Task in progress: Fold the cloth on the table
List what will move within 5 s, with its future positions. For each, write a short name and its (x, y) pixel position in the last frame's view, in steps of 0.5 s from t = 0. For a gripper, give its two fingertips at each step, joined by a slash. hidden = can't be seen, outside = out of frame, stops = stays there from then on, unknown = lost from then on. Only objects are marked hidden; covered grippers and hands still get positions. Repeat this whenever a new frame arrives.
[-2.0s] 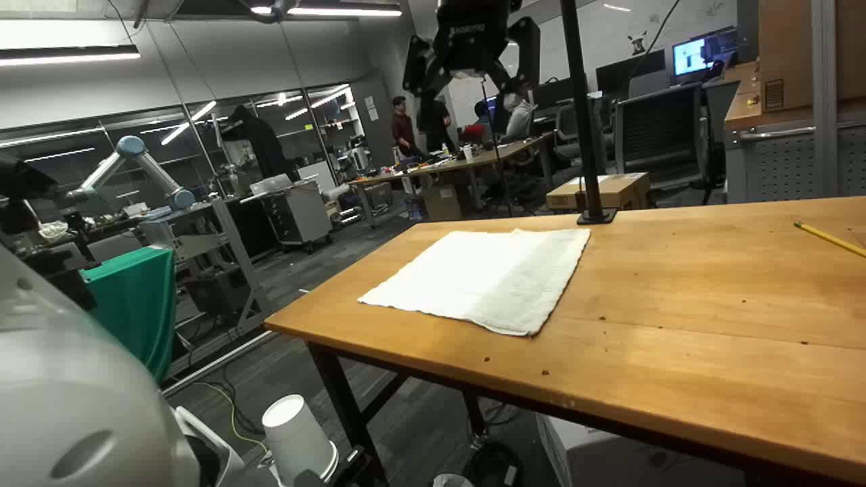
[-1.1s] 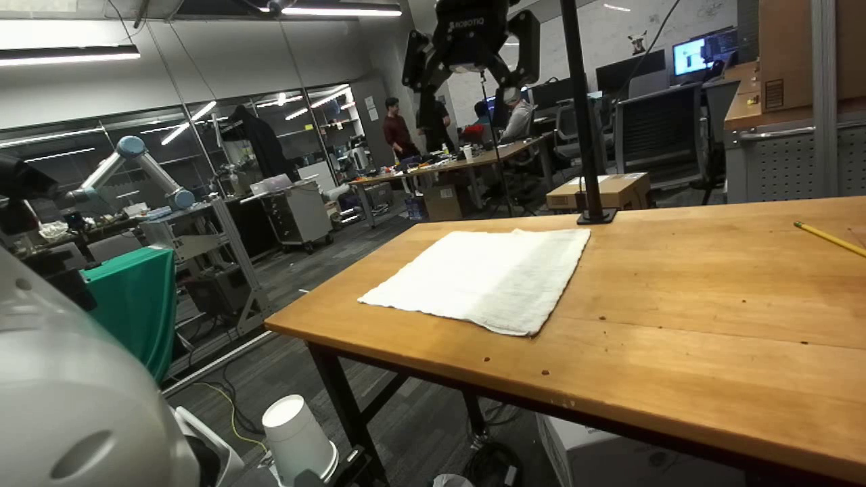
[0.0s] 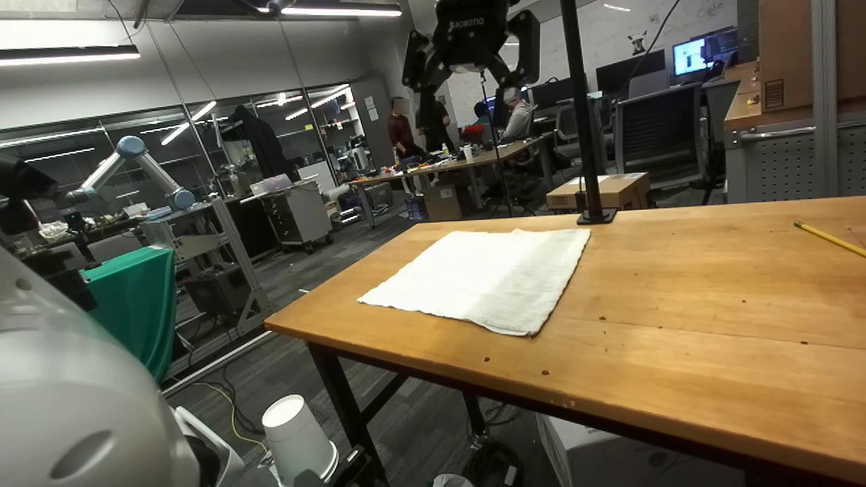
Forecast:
gripper: (501, 128)/(431, 129) (501, 128)/(431, 129) (498, 135)/(429, 135) (484, 162)/(427, 151) (489, 207)/(443, 194) (467, 260)/(427, 252) (468, 270)/(432, 257) (489, 277)/(458, 254) (502, 301)/(468, 281) (525, 309)/(486, 288) (548, 308)/(508, 287)

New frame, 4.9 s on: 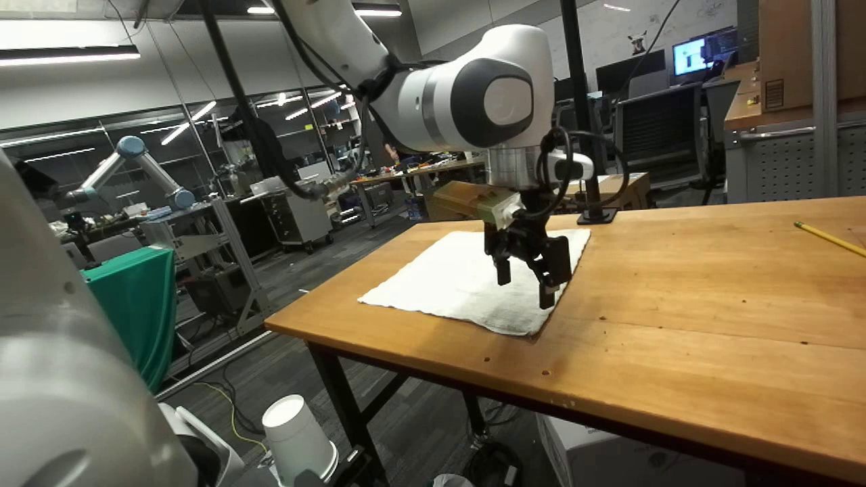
white cloth: (483, 276) (483, 276) (483, 276) (482, 277) (480, 277) (475, 274) (472, 268) (484, 251) (481, 244) (468, 240) (461, 244)
gripper: (546, 306)/(505, 286) (556, 330)/(516, 305) (554, 332)/(522, 312) (538, 323)/(530, 317) (529, 322)/(528, 321) (524, 295)/(522, 295) (507, 246)/(506, 245) (496, 209)/(495, 209) (485, 197)/(484, 197) (462, 189)/(462, 188) (448, 188)/(446, 187)

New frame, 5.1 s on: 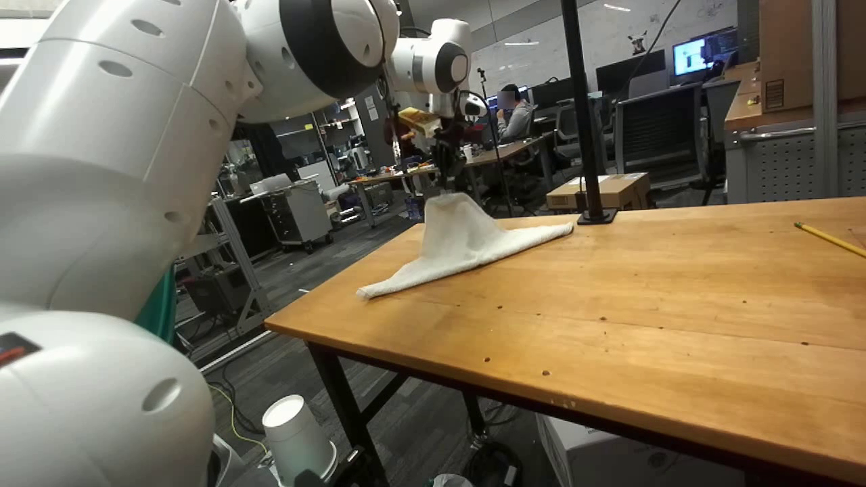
gripper: (449, 189)/(445, 187) (458, 188)/(444, 180) (494, 188)/(472, 178) (536, 170)/(507, 170) (543, 176)/(512, 179) (564, 193)/(532, 192) (566, 209)/(536, 204) (556, 216)/(528, 207) (571, 220)/(544, 210) (573, 224)/(546, 214) (573, 235)/(546, 225)

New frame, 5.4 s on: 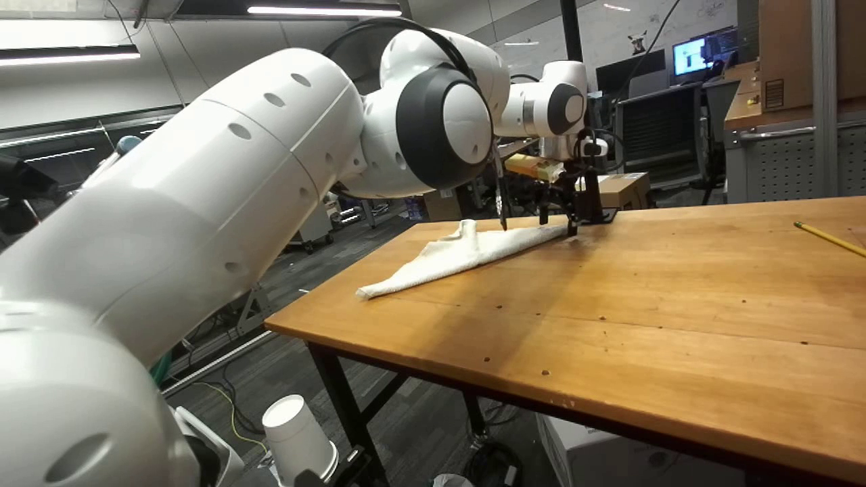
white cloth: (459, 253) (459, 253) (458, 253) (457, 250) (456, 245) (442, 248) (428, 252) (411, 264) (410, 273) stops
gripper: (572, 236)/(545, 225) (565, 237)/(550, 231) (557, 234)/(556, 234) (552, 215)/(551, 214) (512, 186)/(511, 185) (454, 192)/(453, 191) (417, 203)/(417, 203) (376, 221)/(375, 220) (366, 233)/(359, 224) (374, 232)/(363, 216) (381, 232)/(371, 213)

